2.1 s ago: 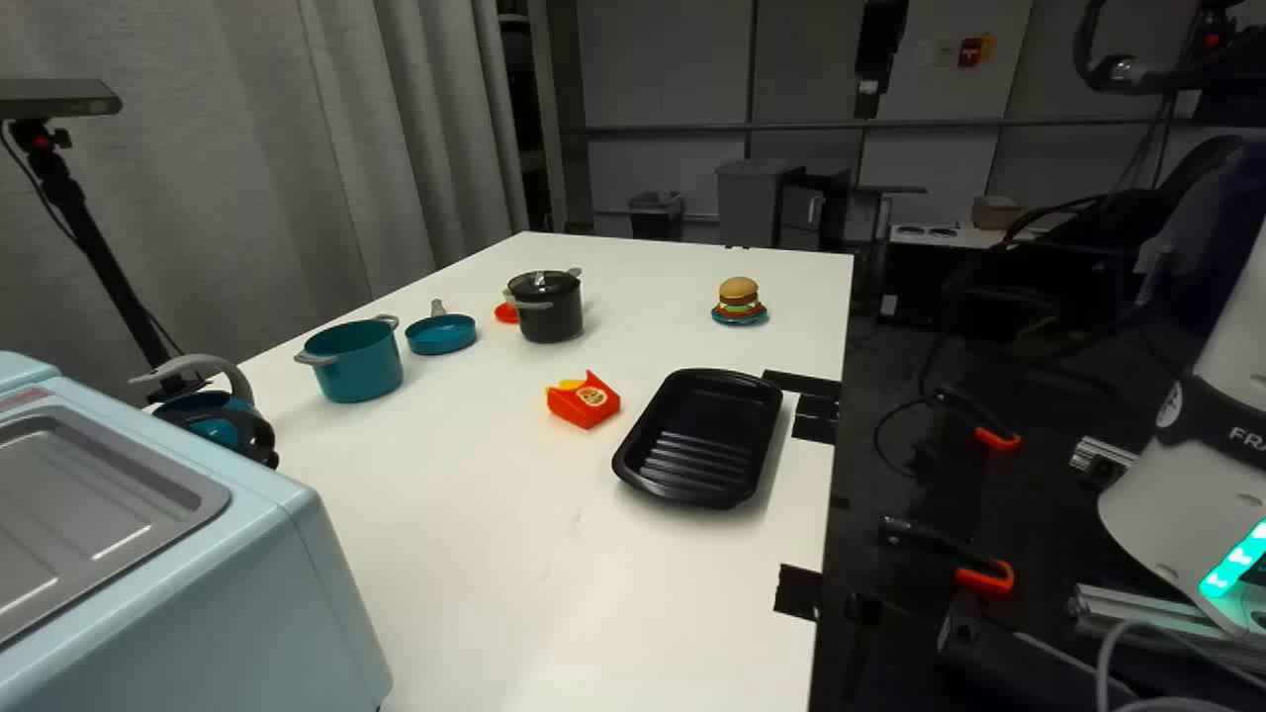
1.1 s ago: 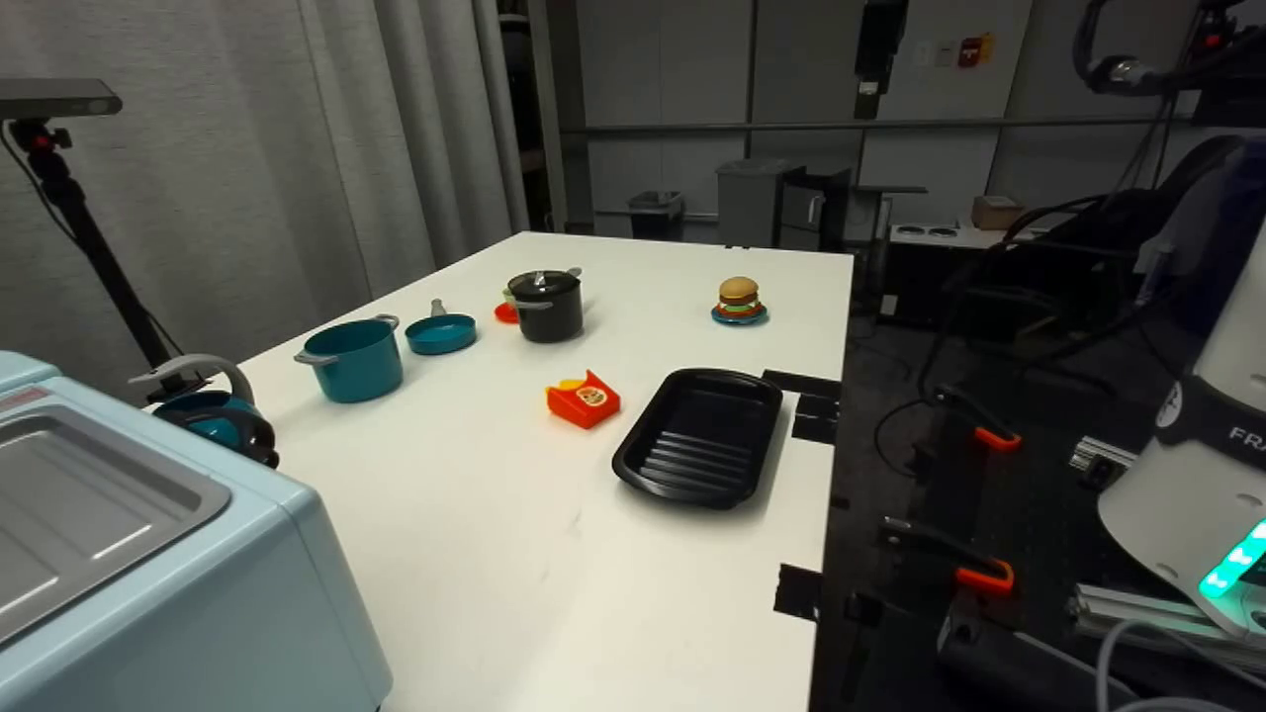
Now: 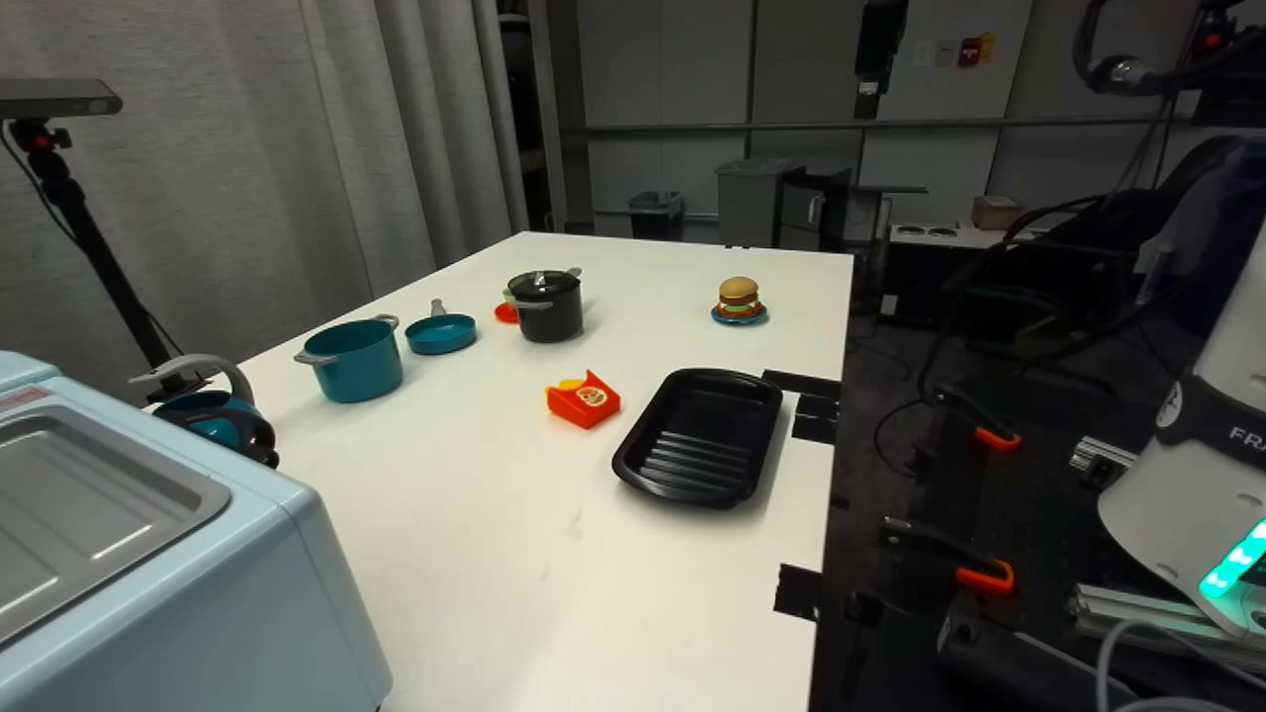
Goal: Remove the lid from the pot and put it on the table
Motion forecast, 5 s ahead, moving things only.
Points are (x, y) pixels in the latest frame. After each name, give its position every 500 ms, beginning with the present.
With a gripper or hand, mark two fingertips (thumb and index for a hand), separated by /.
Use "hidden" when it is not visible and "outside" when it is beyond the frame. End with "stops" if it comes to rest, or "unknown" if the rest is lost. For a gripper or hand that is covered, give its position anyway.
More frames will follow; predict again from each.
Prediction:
gripper: (875, 91)/(864, 116) (868, 106)/(856, 131) (822, 139)/(801, 162) (769, 149)/(737, 163) (757, 152)/(724, 166) (754, 158)/(720, 171) (709, 170)/(670, 181) (666, 186)/(623, 193) (634, 192)/(588, 197) (633, 192)/(586, 196) (623, 200)/(576, 205)

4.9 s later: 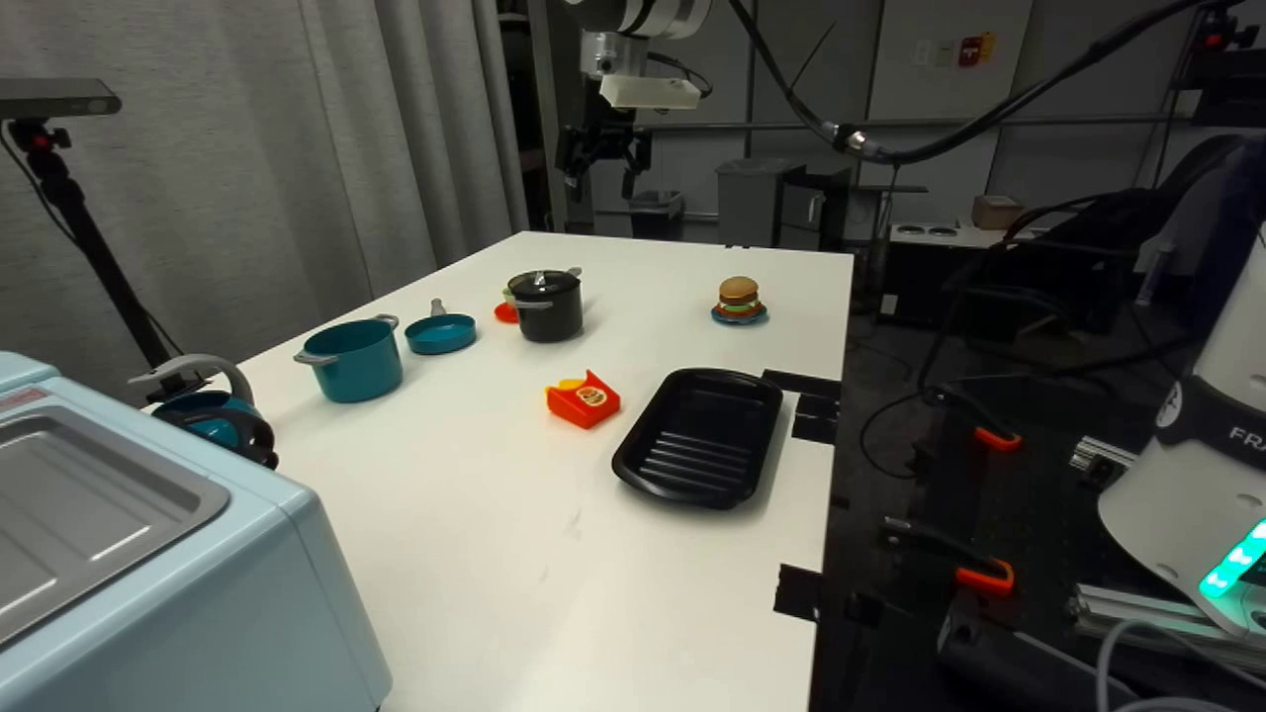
glass pot lid with grey handle: (542, 283) (542, 283) (542, 283) (541, 282) (540, 281) (537, 280) (530, 279) (523, 277) (527, 257) (556, 249) (608, 267)
human hand: outside outside (1248, 146)/(1252, 164) (1228, 154)/(1234, 174) (1209, 163)/(1216, 184) (1199, 168)/(1207, 190) outside outside outside outside outside
gripper: (627, 198)/(580, 202) (598, 216)/(549, 220) (578, 241)/(528, 245) (569, 262)/(520, 266) (555, 277)/(506, 280) (550, 278)/(505, 281) (535, 279)/(518, 280) (529, 278)/(519, 278) (525, 251)/(514, 251) (568, 230)/(558, 231) (616, 257)/(607, 258)

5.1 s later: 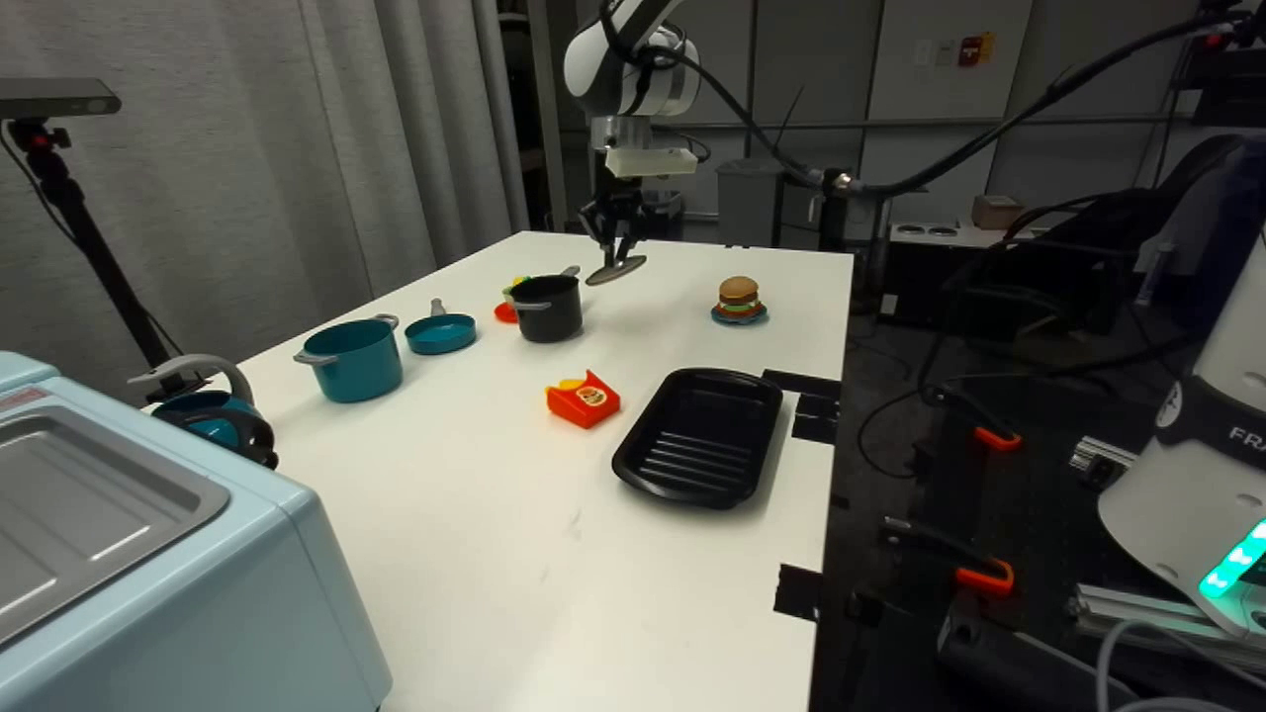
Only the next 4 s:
glass pot lid with grey handle: (615, 269) (630, 319) (631, 340) stops
gripper: (621, 263)/(612, 264) (638, 312)/(628, 314) (641, 335)/(626, 340) (653, 323)/(614, 335) (646, 281)/(602, 292) (637, 244)/(592, 252) (641, 227)/(596, 235) stops

